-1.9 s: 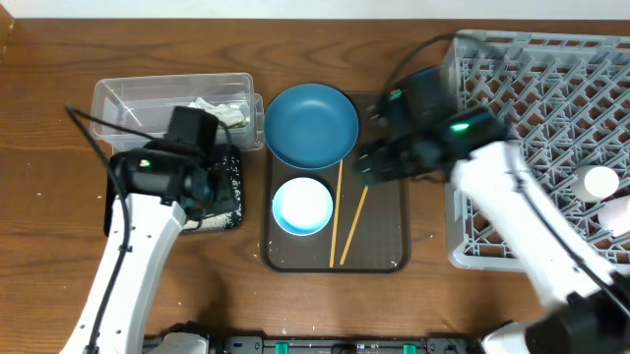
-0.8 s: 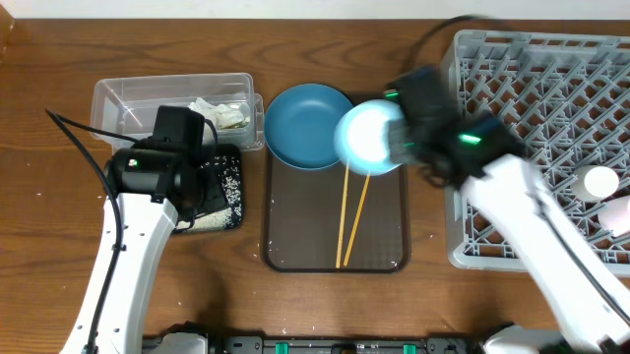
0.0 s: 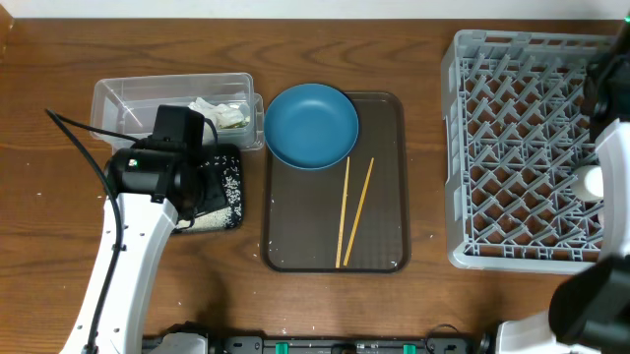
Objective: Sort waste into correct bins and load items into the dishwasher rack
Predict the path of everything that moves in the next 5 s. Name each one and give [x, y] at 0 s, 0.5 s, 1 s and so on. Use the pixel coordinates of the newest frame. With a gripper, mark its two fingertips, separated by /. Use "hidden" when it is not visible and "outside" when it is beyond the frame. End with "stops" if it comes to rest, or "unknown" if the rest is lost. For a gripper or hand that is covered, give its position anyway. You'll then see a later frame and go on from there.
dark blue plate: [311, 126] [311, 126] [311, 126] [311, 126] [311, 126] [310, 135] [336, 121] [454, 52] [580, 44] [613, 74] [597, 78]
robot's right gripper: outside outside outside [586, 119]/outside [401, 85]/[435, 86] [348, 138]/[358, 139] [375, 119]/[375, 119] [549, 25]/[549, 25] outside outside [603, 87]/[603, 87]

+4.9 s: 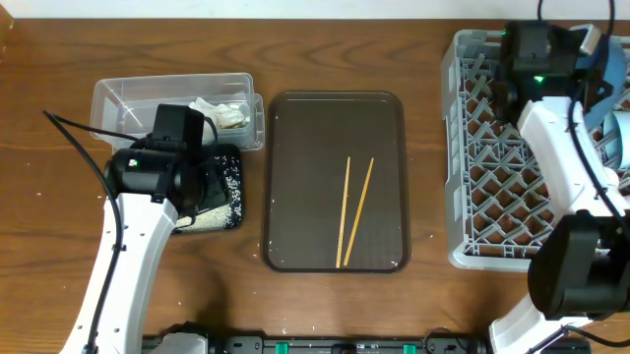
dark blue plate: [600, 79] [589, 76] [584, 84] [571, 94] [537, 103] [515, 112] [503, 116] stops
robot's left gripper: [180, 206]/[217, 193] [180, 206]/[217, 193] [180, 206]/[217, 193] [180, 206]/[217, 193] [180, 206]/[217, 193] [180, 206]/[217, 193] [185, 202]/[223, 189] [282, 190]/[317, 196] [242, 206]/[279, 206] [147, 230]/[186, 207] [145, 231]/[184, 207]
robot's right gripper: [609, 88]/[609, 88] [605, 78]/[605, 78] [615, 79]/[615, 79] [580, 106]/[584, 105] [526, 124]/[569, 124] [535, 171]/[587, 182] [518, 171]/[583, 186] [489, 183]/[549, 194] [450, 177]/[503, 180] [352, 189]/[389, 186] [350, 214]/[372, 215]

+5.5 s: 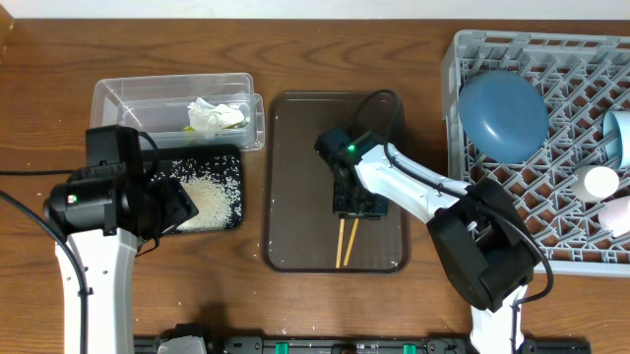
wooden chopstick: [358, 211] [376, 204] [442, 160] [463, 176] stops
robot's right gripper: [353, 215]/[367, 216] [372, 215]/[372, 215] [446, 171]/[446, 171] [477, 185]/[477, 185] [467, 180]/[482, 180] [465, 180]/[490, 180] [462, 173]/[488, 174] [478, 141]/[502, 141] [485, 159]/[517, 155] [479, 157]/[516, 151] [476, 156]/[523, 147]

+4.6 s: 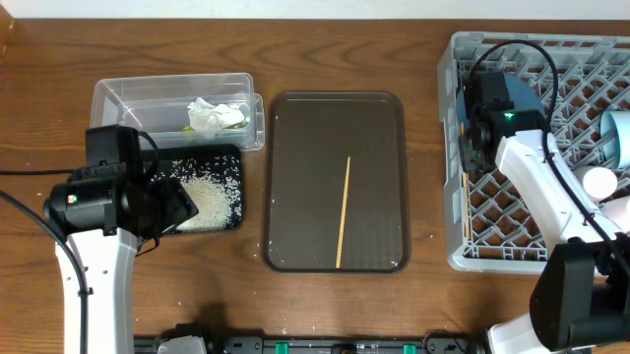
wooden chopstick: [344, 212] [344, 212] [344, 212] [344, 212] [344, 212] [344, 212] [344, 212] [347, 212] [406, 202] [460, 201] [479, 214]
robot's right gripper: [480, 155]/[519, 149] [474, 157]/[522, 147] [486, 147]/[535, 147] [478, 142]/[533, 145] [453, 146]/[505, 150] [371, 178]/[415, 169] [335, 219]/[362, 218] [349, 226]/[349, 226] [389, 195]/[389, 195] [465, 224]/[465, 224] [486, 227]/[486, 227]

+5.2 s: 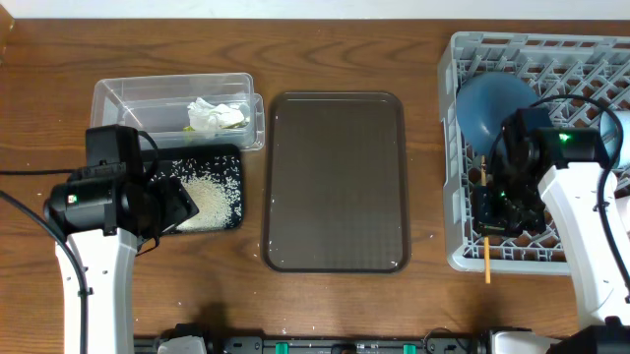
wooden chopstick: [485, 219] [479, 223] [473, 215] [470, 196] [470, 185] stops
robot's left gripper: [145, 230]/[184, 206] [145, 230]/[184, 206] [145, 230]/[184, 206] [145, 231]/[184, 206] [145, 231]/[184, 207] [175, 205]/[217, 190] [196, 230]/[240, 227] [163, 241]/[212, 241] [155, 252]/[206, 253] stops
robot's right gripper: [486, 234]/[486, 234] [480, 237]/[480, 237] [473, 229]/[473, 229] [465, 207]/[488, 209] [466, 212]/[488, 215] [466, 159]/[510, 163] [466, 191]/[521, 197] [474, 221]/[533, 225] [470, 244]/[526, 248] [470, 244]/[526, 249] [474, 252]/[533, 253]

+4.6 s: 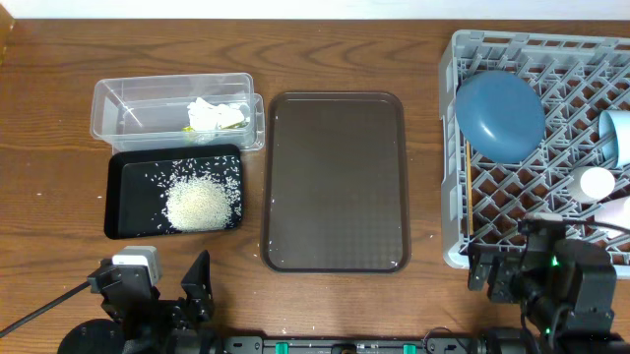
robot's left gripper: [155, 252]/[206, 253] [156, 252]/[206, 253] [157, 252]/[207, 253] [157, 252]/[207, 253] [157, 252]/[207, 253] [157, 252]/[207, 253] [157, 252]/[207, 253] [157, 252]/[207, 253] [156, 252]/[206, 254] [155, 266]/[203, 262] [166, 211]/[210, 206]
robot's right gripper: [470, 247]/[527, 251] [474, 247]/[533, 245] [460, 203]/[516, 198] stops

